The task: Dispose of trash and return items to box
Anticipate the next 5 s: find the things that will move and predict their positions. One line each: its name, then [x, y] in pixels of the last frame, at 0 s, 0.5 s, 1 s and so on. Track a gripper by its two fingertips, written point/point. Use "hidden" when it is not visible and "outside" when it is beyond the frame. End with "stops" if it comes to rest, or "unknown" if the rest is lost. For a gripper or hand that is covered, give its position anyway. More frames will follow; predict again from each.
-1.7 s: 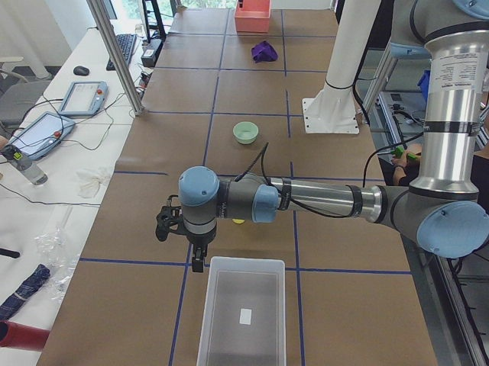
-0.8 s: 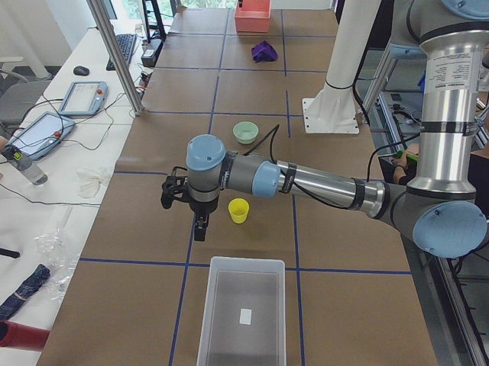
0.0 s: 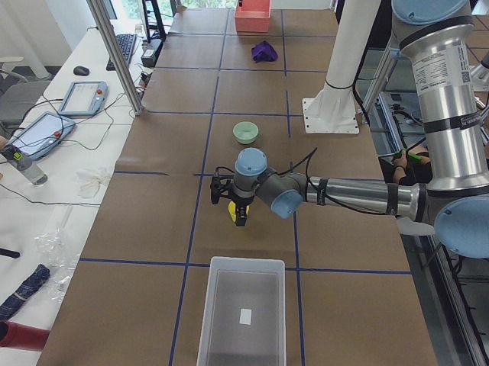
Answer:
yellow cup: [238, 210] [238, 210] [238, 210] [238, 210] [238, 210] [229, 204] [219, 198] [209, 209] [198, 230] [195, 242] [195, 250]
robot's left gripper: [238, 223]/[238, 200] [239, 225]/[239, 203] [238, 227]/[238, 206] [239, 227]/[239, 210] [239, 220]/[239, 215] [238, 207]/[238, 207] [225, 203]/[225, 203] [200, 213]/[200, 212] [192, 237]/[192, 236] [189, 254]/[190, 253] [189, 258]/[189, 257]
robot's right gripper: [241, 7]/[242, 2] [241, 7]/[242, 2] [241, 7]/[242, 2] [241, 7]/[242, 2] [241, 7]/[241, 2] [240, 6]/[240, 1] [238, 6]/[239, 2] [238, 10]/[239, 6] [245, 24]/[246, 19] [257, 45]/[255, 38] [265, 54]/[262, 47]

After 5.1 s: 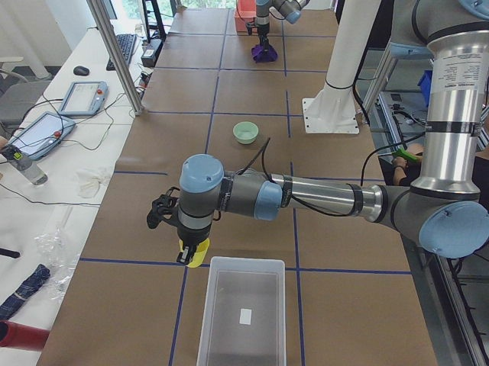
yellow cup: [195, 252] [196, 263] [198, 274] [206, 284] [219, 286] [235, 281] [243, 280] [245, 284] stops
purple cloth: [264, 52] [264, 52] [263, 53] [259, 48] [252, 36] [247, 23] [245, 15] [244, 12] [243, 8] [242, 4] [246, 3]
robot's left gripper: [189, 260]/[190, 259] [189, 265]/[189, 264] [191, 281]/[192, 280] [200, 294]/[200, 293] [219, 292]/[219, 291] [236, 285]/[236, 284] [241, 291]/[241, 290] [239, 292]/[242, 287] [221, 285]/[233, 261] [195, 255]/[209, 231] [199, 215]/[208, 191]
robot's right gripper: [266, 55]/[262, 47] [267, 56]/[264, 49] [267, 55]/[266, 54] [259, 44]/[259, 44] [254, 27]/[254, 26] [250, 13]/[250, 12] [249, 6]/[249, 5] [247, 0]/outside outside outside outside

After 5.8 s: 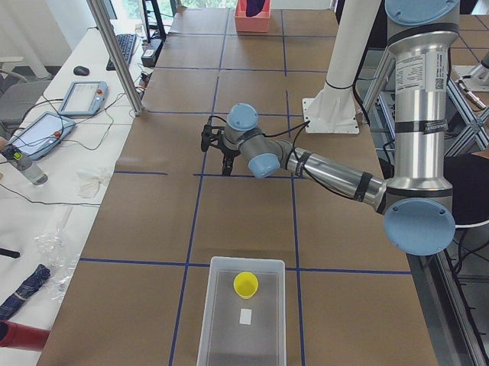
light green bowl: hidden hidden [245, 133] [245, 133] [245, 133] [245, 124] [244, 114] [227, 118] [216, 151] [211, 205] [205, 260]
purple cloth: [255, 4] [256, 8] [257, 18] stops
robot's left gripper: [224, 172]/[227, 151] [233, 158]/[234, 138] [242, 146]/[240, 128] [249, 143]/[246, 128] [253, 147]/[250, 134] [251, 143]/[251, 140] [249, 128]/[249, 128] [229, 125]/[229, 124] [211, 148]/[211, 148] [197, 199]/[197, 198] [197, 276]/[197, 275]
robot's right gripper: outside outside outside [252, 1]/outside [251, 5]/outside [250, 6]/[252, 0] [250, 6]/[252, 0] [249, 6]/[252, 0] [250, 7]/[251, 1] [251, 5]/outside [250, 3]/outside

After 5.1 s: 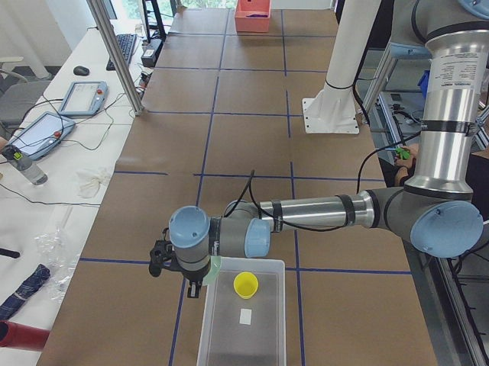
light green bowl: [204, 271] [231, 304] [239, 328] [241, 339] stops
robot's left gripper: [200, 287]/[200, 286] [229, 321]/[229, 320] [235, 341]/[235, 339] [229, 351]/[231, 321] [203, 317]/[208, 285] [200, 277]/[203, 247] [203, 263]/[208, 236] [207, 266]/[212, 239] [207, 269]/[210, 241] stops

